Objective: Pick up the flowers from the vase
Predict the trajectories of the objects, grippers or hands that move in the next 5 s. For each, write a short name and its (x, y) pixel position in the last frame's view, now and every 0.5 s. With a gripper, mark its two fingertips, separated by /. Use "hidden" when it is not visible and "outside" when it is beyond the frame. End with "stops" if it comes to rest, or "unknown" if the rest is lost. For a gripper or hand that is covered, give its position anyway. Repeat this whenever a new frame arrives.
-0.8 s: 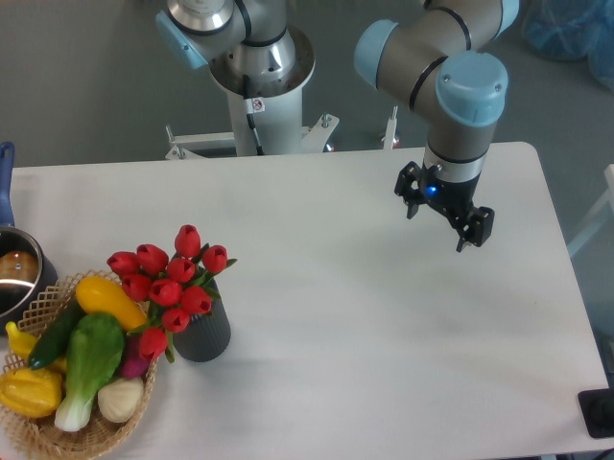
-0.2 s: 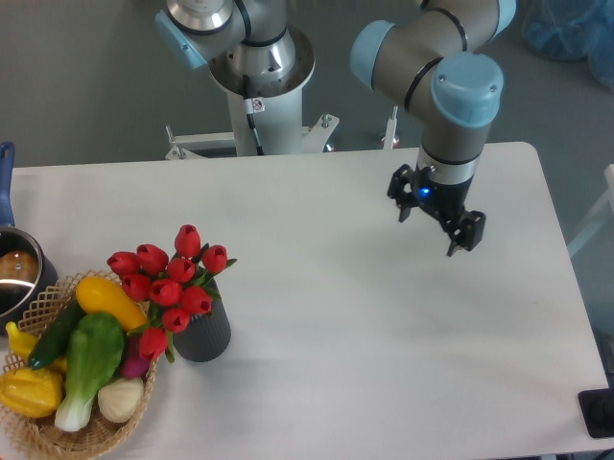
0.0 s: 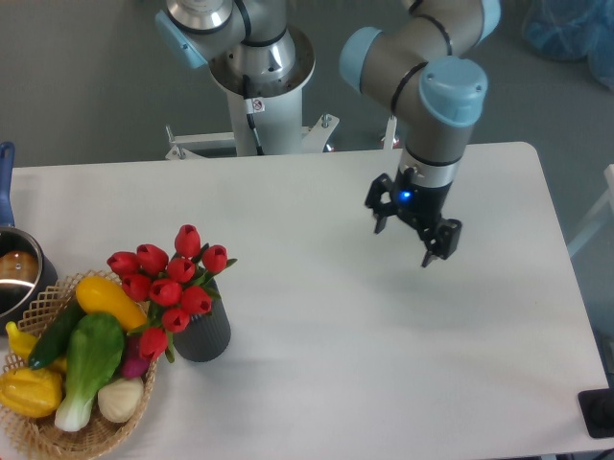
dark gray cylindrical vase: (193, 314) (193, 314) (193, 314) (193, 314) (193, 314) (193, 314) (193, 314) (193, 314) (190, 312) (185, 307) (186, 304)
gripper: (425, 261)/(381, 230) (387, 278)/(340, 251) (363, 292)/(314, 260) (330, 296)/(280, 257) (275, 301)/(232, 255) (254, 296)/(215, 249) (228, 290)/(192, 242) (206, 291)/(173, 240) (188, 286)/(170, 258) (181, 275)/(179, 272) (185, 278)/(184, 277)

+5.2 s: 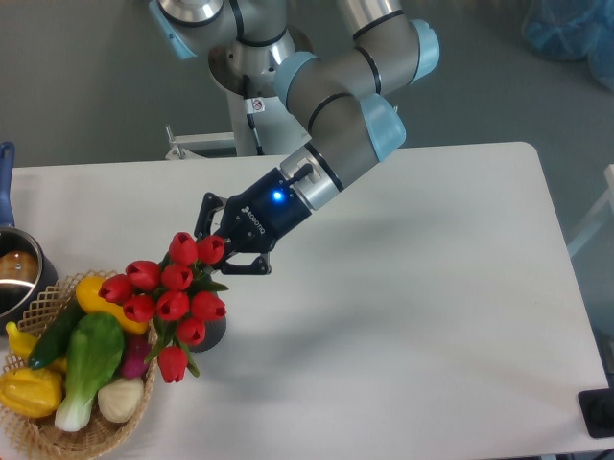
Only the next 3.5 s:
red tulip bouquet: (171, 298) (174, 275) (177, 252) (179, 229) (198, 212) (253, 204) (336, 215) (351, 256)
gripper: (187, 275)/(185, 274) (184, 260)/(183, 259) (176, 237)/(175, 235) (193, 220)/(192, 218) (206, 206)/(205, 204) (235, 200)/(234, 198) (334, 200)/(334, 200) (371, 236)/(371, 236)

